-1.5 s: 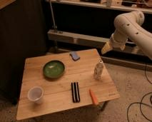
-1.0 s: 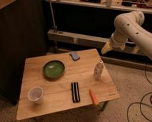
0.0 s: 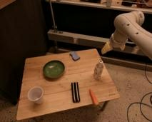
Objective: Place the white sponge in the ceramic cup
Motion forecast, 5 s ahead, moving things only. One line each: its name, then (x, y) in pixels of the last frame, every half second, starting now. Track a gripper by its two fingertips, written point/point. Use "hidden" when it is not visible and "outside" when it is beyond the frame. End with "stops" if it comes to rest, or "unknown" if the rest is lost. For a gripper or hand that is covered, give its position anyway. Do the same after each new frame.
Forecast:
robot's right gripper: (119, 50)/(103, 54) (119, 50)/(103, 54) (108, 46)/(95, 50) (101, 44)/(89, 50) (99, 43)/(87, 48) (90, 39)/(79, 45) (86, 42)/(75, 48) (79, 44)/(69, 51) (77, 48)/(68, 54) (76, 52)/(67, 58) (78, 53)/(69, 59)

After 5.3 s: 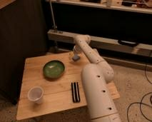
blue sponge: (75, 56) (75, 56) (75, 56) (75, 56) (74, 55) (74, 55) (75, 56) (79, 55) (74, 52) (68, 49) (61, 54)
robot's right gripper: (79, 55)/(70, 60) (79, 56)/(69, 61) (79, 57)/(69, 62) (78, 58)/(69, 62) (76, 59)/(73, 60) (75, 58)/(75, 59) (77, 59)/(76, 59) (81, 60)/(81, 61) (82, 54)/(82, 55) (75, 57)/(75, 58) (69, 62)/(69, 63)

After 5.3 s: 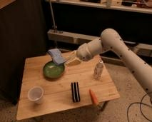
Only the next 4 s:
blue sponge: (57, 57) (57, 57) (43, 63) (40, 74) (33, 82) (32, 85) (32, 86) (33, 89) (34, 92)
robot's right gripper: (68, 64)/(68, 65) (68, 64)/(68, 65) (55, 68)/(56, 69) (53, 75)/(53, 76) (47, 82)/(47, 83) (43, 86)/(43, 87) (43, 87)/(43, 88) (42, 90)/(43, 93) (43, 90)/(46, 96)

